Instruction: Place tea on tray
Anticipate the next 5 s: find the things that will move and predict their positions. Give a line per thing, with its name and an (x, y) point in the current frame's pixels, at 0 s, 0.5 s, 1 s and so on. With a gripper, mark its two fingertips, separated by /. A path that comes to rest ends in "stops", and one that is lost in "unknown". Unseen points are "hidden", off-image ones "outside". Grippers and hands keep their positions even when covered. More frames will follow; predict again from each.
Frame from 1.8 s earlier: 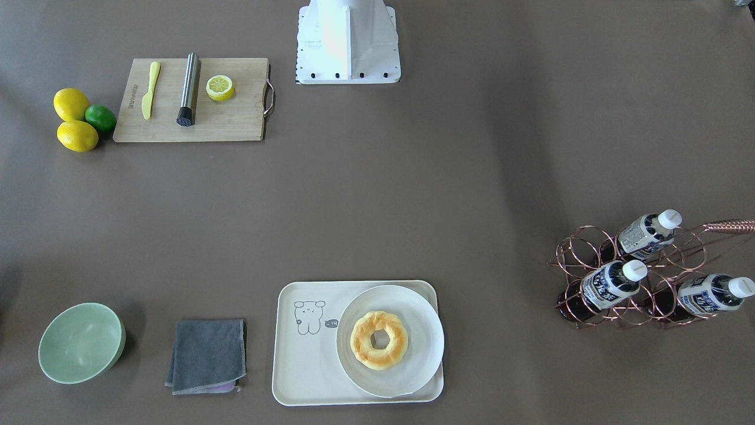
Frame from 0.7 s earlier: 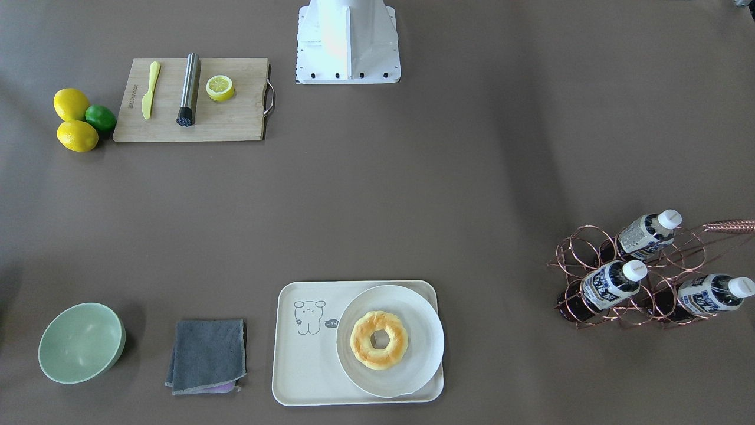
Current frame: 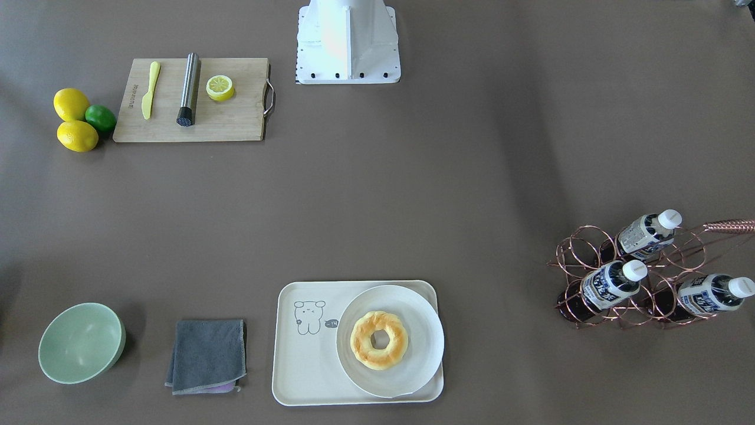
robot's left gripper: outside outside outside outside outside outside outside outside/(730, 125) (739, 154)/(693, 146) (705, 190)/(658, 184) (699, 211)/(652, 205)

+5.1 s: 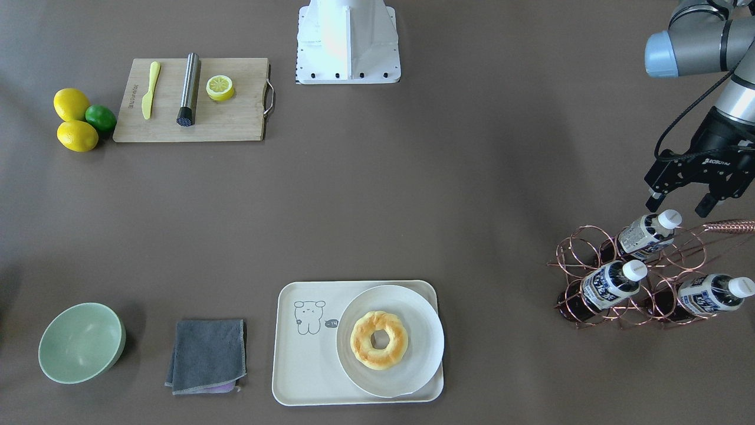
tea bottle with white cap: (639, 237) (639, 237) (639, 237) (639, 237) (657, 232) (626, 211) (569, 182) (513, 153) (445, 154) (372, 167) (358, 167)
robot's left gripper: (698, 214)/(652, 209) (697, 220)/(656, 217) (686, 222)/(652, 218) (675, 222)/(658, 220) (691, 212)/(672, 210) (737, 190)/(716, 187) (725, 142)/(703, 140) (582, 116)/(562, 115) (442, 118)/(423, 119) (375, 137)/(357, 138) (367, 139)/(350, 140)

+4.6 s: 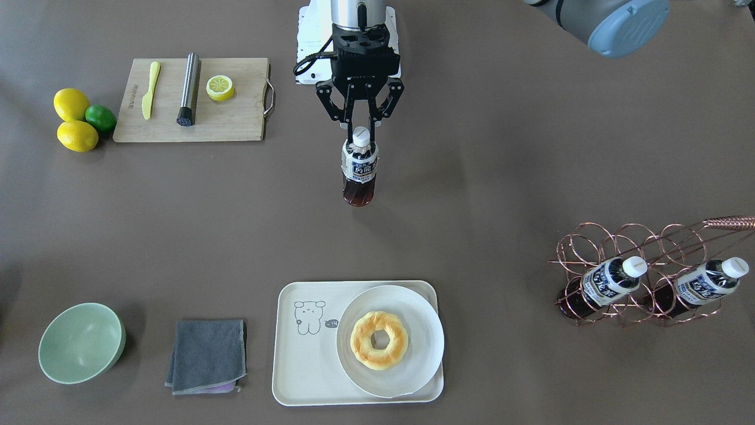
robot's left gripper: (372, 139)/(354, 140) (367, 139)/(349, 140) (366, 137)/(349, 138) (367, 138)/(349, 138) (366, 137)/(349, 138) (368, 138)/(351, 139) (370, 137)/(348, 138) (392, 121)/(344, 122) (457, 132)/(407, 132) (542, 148)/(489, 145) (624, 165)/(571, 159)
robot's right gripper: outside outside outside outside outside outside outside outside outside (135, 132)/(84, 146) (295, 103)/(249, 113)

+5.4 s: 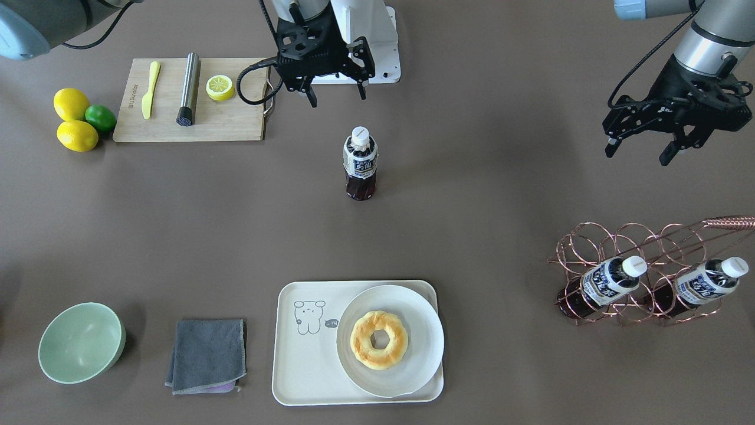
tea bottle with white cap: (360, 165) (360, 165) (360, 165) (360, 165) (360, 165) (353, 178) (338, 209) (322, 239) (309, 283) (298, 332) (295, 340)
robot's left gripper: (661, 162)/(611, 154) (666, 156)/(617, 147) (666, 155)/(617, 147) (666, 156)/(617, 147) (666, 157)/(617, 148) (667, 158)/(617, 150) (680, 147)/(632, 138) (695, 115)/(654, 103) (698, 110)/(659, 97) stops
robot's right gripper: (366, 96)/(321, 103) (380, 109)/(339, 113) (378, 127)/(341, 130) (379, 132)/(344, 135) (377, 138)/(351, 140) (374, 141)/(356, 142) (358, 164)/(340, 165) (321, 249)/(300, 249) (304, 309)/(282, 308) (302, 327)/(281, 326) (323, 318)/(268, 316)

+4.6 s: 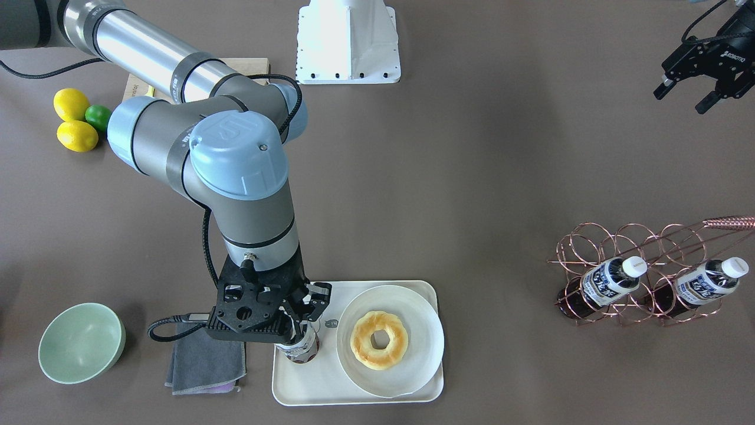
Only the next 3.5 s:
robot's left gripper: (698, 110)/(659, 96) (699, 111)/(660, 98) (722, 118)/(683, 108) outside/(747, 101) outside stops
robot's right gripper: (303, 327)/(280, 326) (322, 312)/(263, 309) (218, 247)/(159, 250) (74, 188)/(12, 196) outside outside stops

